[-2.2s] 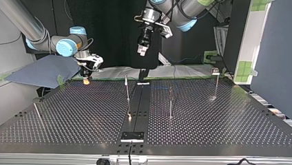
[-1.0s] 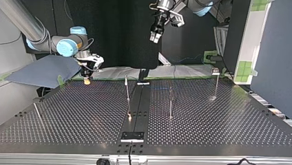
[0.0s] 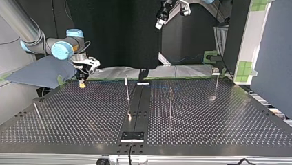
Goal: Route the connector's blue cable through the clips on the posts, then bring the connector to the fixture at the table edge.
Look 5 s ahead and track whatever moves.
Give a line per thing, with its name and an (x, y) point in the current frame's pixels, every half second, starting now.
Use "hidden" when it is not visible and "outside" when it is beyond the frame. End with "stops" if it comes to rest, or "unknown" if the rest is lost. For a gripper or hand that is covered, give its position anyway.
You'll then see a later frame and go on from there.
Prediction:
small dark connector: (83, 86) (67, 92) (50, 92) (37, 90) (34, 92) (33, 94) (36, 95) (39, 95) (38, 96) (38, 95) (36, 95)
thin blue cable: (154, 87) (147, 82) (139, 80) (133, 80) stops
robot's left gripper: (158, 27) (158, 29) (162, 30) (163, 30) stops
robot's right gripper: (84, 83) (68, 91) (50, 90) (37, 88) (35, 90) (33, 92) (37, 93) (40, 94) (38, 94) (39, 94) (36, 94)

